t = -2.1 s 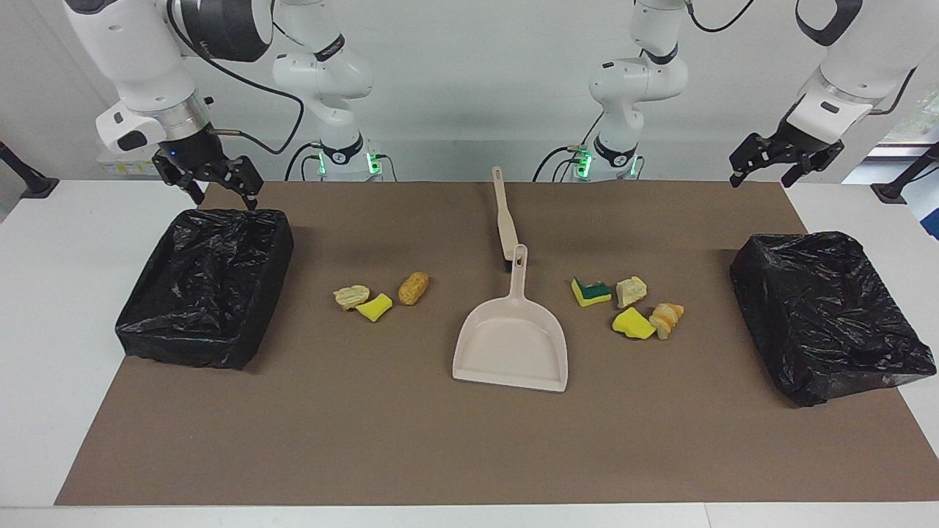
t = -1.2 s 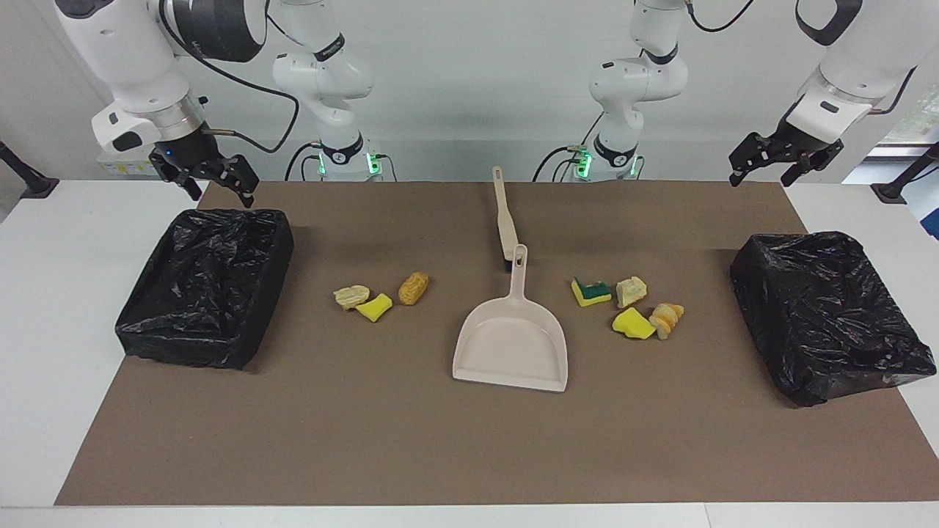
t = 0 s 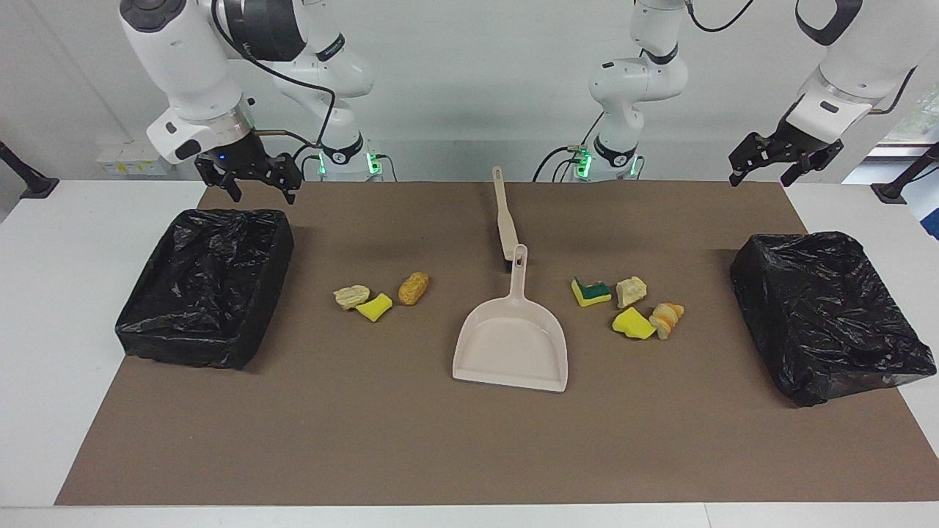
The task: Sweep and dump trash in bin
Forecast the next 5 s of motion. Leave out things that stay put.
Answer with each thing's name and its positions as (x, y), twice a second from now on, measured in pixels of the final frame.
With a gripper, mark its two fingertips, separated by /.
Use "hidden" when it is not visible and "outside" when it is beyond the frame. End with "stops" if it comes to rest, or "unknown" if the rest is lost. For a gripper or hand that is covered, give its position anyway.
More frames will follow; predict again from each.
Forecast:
robot's left gripper: (736, 182)/(784, 182) (736, 182)/(784, 182) (736, 182)/(784, 182) (734, 179)/(782, 179) (670, 186)/(714, 192) (586, 202)/(625, 208) (528, 204)/(563, 212) (509, 188)/(543, 197) (493, 190)/(527, 198) (495, 200)/(519, 205) (496, 200)/(510, 203)
robot's right gripper: (242, 199)/(291, 202) (286, 237)/(334, 237) (336, 254)/(383, 256) (386, 265)/(431, 270) (437, 268)/(480, 275) (466, 275)/(509, 281) (495, 273)/(534, 279) (497, 270)/(532, 277) (494, 269)/(528, 272) (503, 267)/(526, 268) (503, 267)/(523, 268)

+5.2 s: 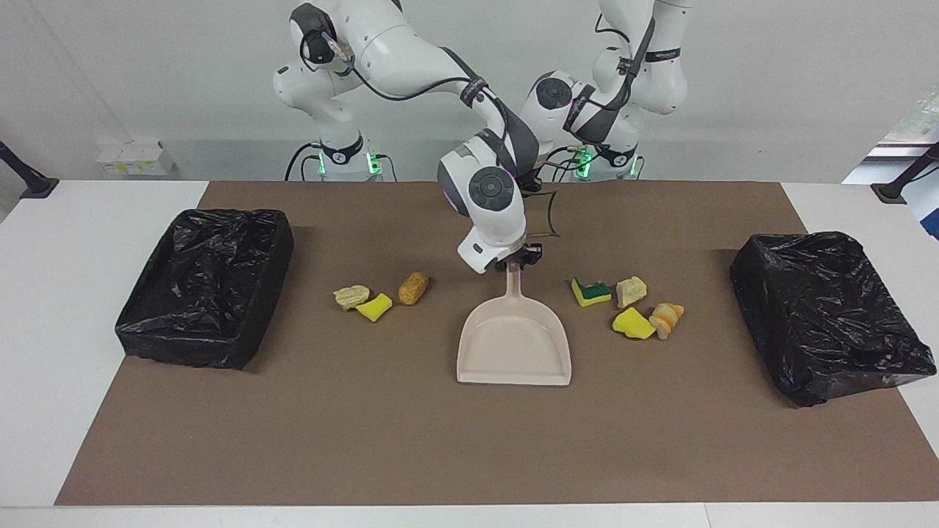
beige dustpan: (514, 333) (511, 336) (497, 341) (489, 330) (487, 303) (488, 289) (485, 282) (484, 276) (489, 272) (496, 271) (503, 270)
beige hand brush: hidden hidden (523, 232) (587, 250) (683, 260) (709, 260) (710, 267) (712, 280) (693, 289) (659, 290) (625, 286)
large yellow sponge piece: (632, 324) (632, 324) (632, 324) (632, 324) (632, 324) (632, 324) (632, 324) (632, 324) (628, 325) (608, 325) (578, 320)
pale food chunk: (631, 290) (631, 290) (631, 290) (631, 290) (631, 290) (631, 290) (631, 290) (631, 290) (631, 290) (624, 290) (602, 287)
striped croissant: (666, 318) (666, 318) (666, 318) (666, 318) (666, 318) (666, 318) (666, 318) (666, 318) (660, 320) (636, 322) (603, 319)
robot's left gripper: (498, 201)/(507, 203) (498, 200)/(508, 202) (517, 201)/(526, 203) (577, 222)/(586, 224) (679, 232)/(690, 234) (708, 231)/(719, 233) (710, 239)/(720, 241) (711, 254)/(722, 255) (683, 261)/(693, 263) (660, 262)/(670, 265) (615, 257)/(625, 260)
robot's right gripper: (503, 268)/(521, 268) (500, 271)/(514, 269) (457, 271)/(472, 268) (425, 279)/(437, 270) (415, 266)/(423, 255) (417, 257)/(423, 246) (417, 252)/(423, 241) (423, 253)/(427, 242) (425, 255)/(427, 244) (431, 258)/(434, 246) (439, 259)/(441, 247)

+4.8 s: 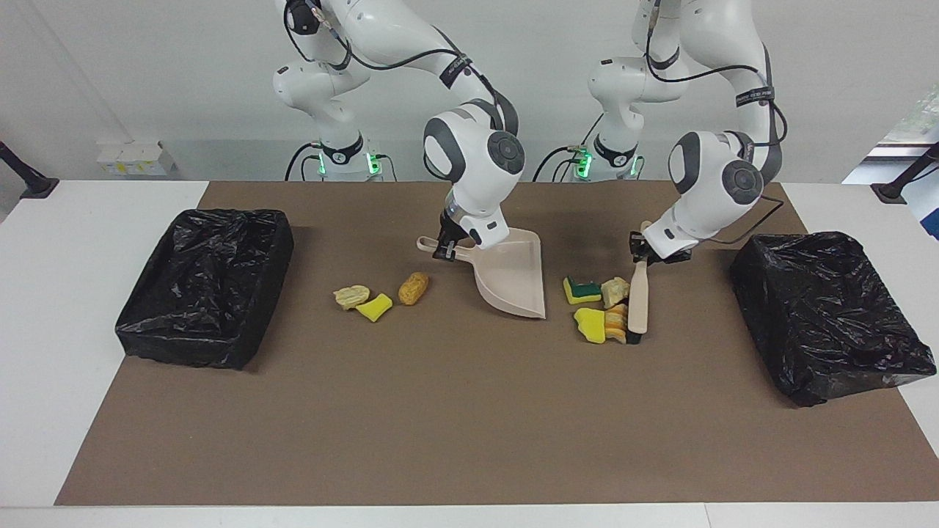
beige dustpan: (502, 270) (505, 271) (497, 269) (493, 268) (489, 273) (491, 283) (481, 283) (455, 276) (407, 265) (337, 253) (259, 237)
beige hand brush: (638, 289) (607, 282) (586, 276) (564, 270) (545, 261) (548, 255) (599, 260) (643, 280) (638, 286) (628, 285) (578, 272)
green and yellow sponge: (582, 290) (562, 288) (548, 279) (519, 278) (490, 286) (486, 290) (474, 290) (448, 285) (398, 273) (327, 261) (248, 246)
large yellow sponge piece: (590, 324) (563, 314) (547, 305) (528, 302) (505, 304) (497, 310) (485, 311) (458, 306) (405, 297) (329, 285) (247, 269)
pale food chunk: (615, 290) (586, 283) (565, 274) (542, 269) (521, 267) (517, 271) (506, 269) (483, 261) (439, 250) (370, 235) (290, 221)
striped croissant: (616, 323) (586, 314) (564, 307) (542, 296) (521, 291) (517, 297) (506, 295) (482, 289) (436, 280) (365, 266) (284, 252)
robot's left gripper: (633, 261)/(643, 263) (604, 255)/(614, 258) (592, 253)/(601, 256) (565, 243)/(574, 246) (538, 227)/(547, 231) (542, 223)/(551, 226) (595, 229)/(605, 231) (637, 248)/(648, 250) (626, 255)/(637, 257) (619, 255)/(630, 257) (571, 246)/(581, 246)
robot's right gripper: (437, 258)/(439, 246) (441, 262)/(443, 250) (433, 259)/(435, 248) (430, 258)/(432, 246) (424, 261)/(427, 249) (426, 276)/(428, 264) (413, 286)/(414, 274) (381, 282)/(382, 269) (334, 264)/(337, 249) (249, 255)/(253, 240) (166, 243)/(170, 228)

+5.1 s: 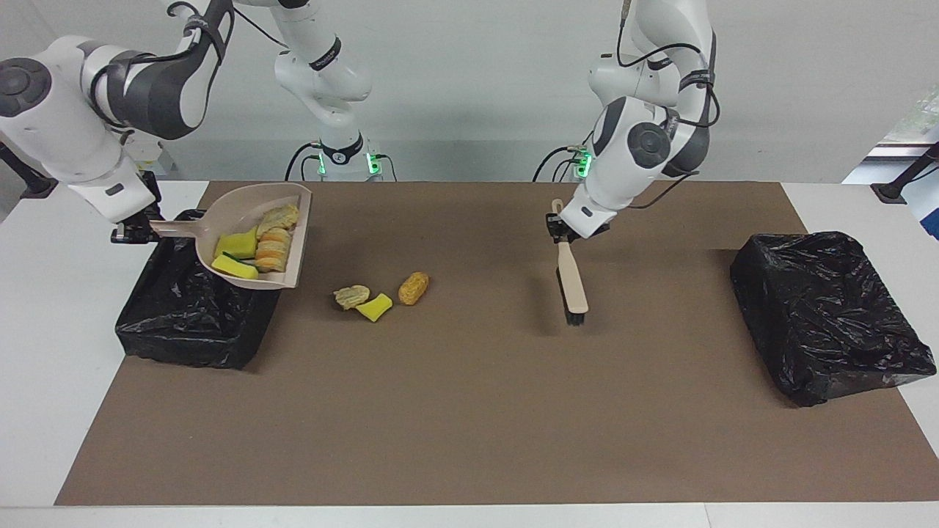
beige dustpan: (246, 235) (172, 239) (158, 248) (156, 239) (152, 231) (150, 227) (180, 234) (254, 257) (363, 281) (429, 320) (478, 351)
beige hand brush: (569, 270) (509, 247) (502, 244) (504, 245) (498, 243) (495, 241) (494, 241) (494, 241) (494, 241) (494, 241) hidden
green and yellow sponge: (236, 243) (164, 243) (153, 252) (182, 248) (228, 256) (222, 259) hidden hidden (222, 260) stops
large yellow sponge piece: (235, 267) (155, 266) (152, 275) (182, 275) (236, 288) (236, 296) stops
pale food chunk: (277, 219) (209, 226) (201, 240) (224, 244) (251, 269) (250, 272) (249, 273) hidden (249, 273) stops
striped croissant: (271, 249) (199, 255) (190, 269) (216, 261) (260, 251) (260, 251) (260, 251) hidden (260, 251) stops
robot's left gripper: (554, 240)/(564, 241) (499, 219)/(508, 219) (492, 216)/(501, 216) (493, 217)/(502, 217) (486, 215)/(508, 216) (500, 211)/(535, 212) (584, 222)/(624, 221) (713, 222)/(759, 221) (755, 189)/(804, 186) (738, 205)/(788, 203) (745, 203)/(795, 201)
robot's right gripper: (153, 239)/(158, 224) (73, 222)/(81, 209) (56, 229)/(63, 214) (53, 213)/(59, 198) (46, 205)/(53, 190) (43, 198)/(50, 183) (71, 198)/(80, 184) (164, 210)/(176, 199) (298, 222)/(311, 214) (392, 254)/(406, 249) (476, 288)/(490, 287)

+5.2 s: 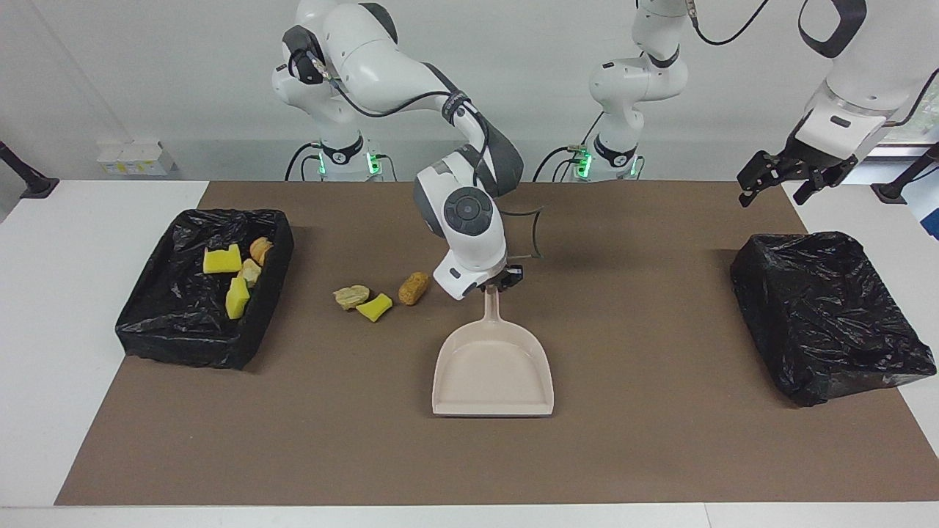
beige hand brush: hidden hidden hidden (494, 241) (494, 241) (494, 241) (494, 241) (494, 241) (485, 242) (451, 239) (404, 241)
robot's left gripper: (747, 202)/(797, 200) (748, 200)/(799, 197) (753, 194)/(804, 191) (743, 191)/(795, 189) (740, 187)/(791, 186) (743, 172)/(795, 171) (717, 179)/(766, 181) (704, 180)/(753, 183) (673, 193)/(721, 199) (610, 203)/(655, 214) (538, 238)/(579, 249)
robot's right gripper: (485, 289)/(499, 289) (498, 278)/(520, 277) (471, 249)/(512, 248) (471, 216)/(507, 216) (473, 198)/(502, 197) (480, 198)/(506, 198) (477, 207)/(502, 207) (476, 211)/(498, 211) (482, 213)/(492, 213) (468, 209)/(479, 210) (410, 198)/(421, 200)

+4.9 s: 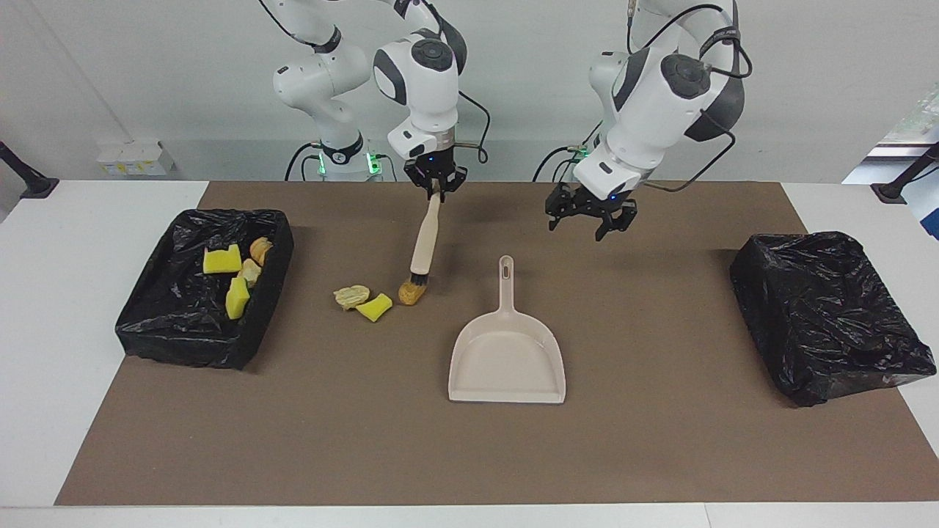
beige dustpan: (506, 349) (506, 349) (506, 349) (506, 349) (505, 349) (515, 331) (491, 297) (482, 279) stops
beige hand brush: (425, 236) (350, 252) (302, 270) (309, 271) (312, 275) (337, 274) (358, 271) (374, 271) (417, 267) (429, 263) (442, 260)
pale ridged food piece: (351, 296) (351, 296) (351, 296) (351, 296) (351, 296) (366, 295) (381, 295) (397, 296) (446, 293) (466, 291) (486, 289)
small yellow sponge piece: (374, 307) (374, 307) (374, 307) (374, 307) (374, 307) (382, 308) (391, 310) (403, 316) (442, 318) (452, 316) (462, 314)
brown bread roll: (414, 287) (414, 287) (414, 287) (414, 287) (414, 287) (414, 287) (414, 287) (422, 286) (446, 273) (466, 271) (486, 268)
robot's left gripper: (553, 229)/(595, 238) (494, 261)/(533, 272) (488, 275)/(526, 285) (493, 284)/(517, 291) (504, 285)/(517, 289) (550, 270)/(562, 277) (533, 245)/(543, 256) (534, 242)/(541, 252) (532, 246)/(539, 257) stops
robot's right gripper: (430, 199)/(441, 200) (349, 210)/(361, 211) (299, 231)/(310, 230) (308, 232)/(319, 232) (311, 238)/(321, 238) (332, 236)/(343, 235) (355, 233)/(366, 233) (369, 234)/(379, 234) (410, 232)/(420, 230) (443, 223)/(453, 219) (425, 219)/(435, 215)

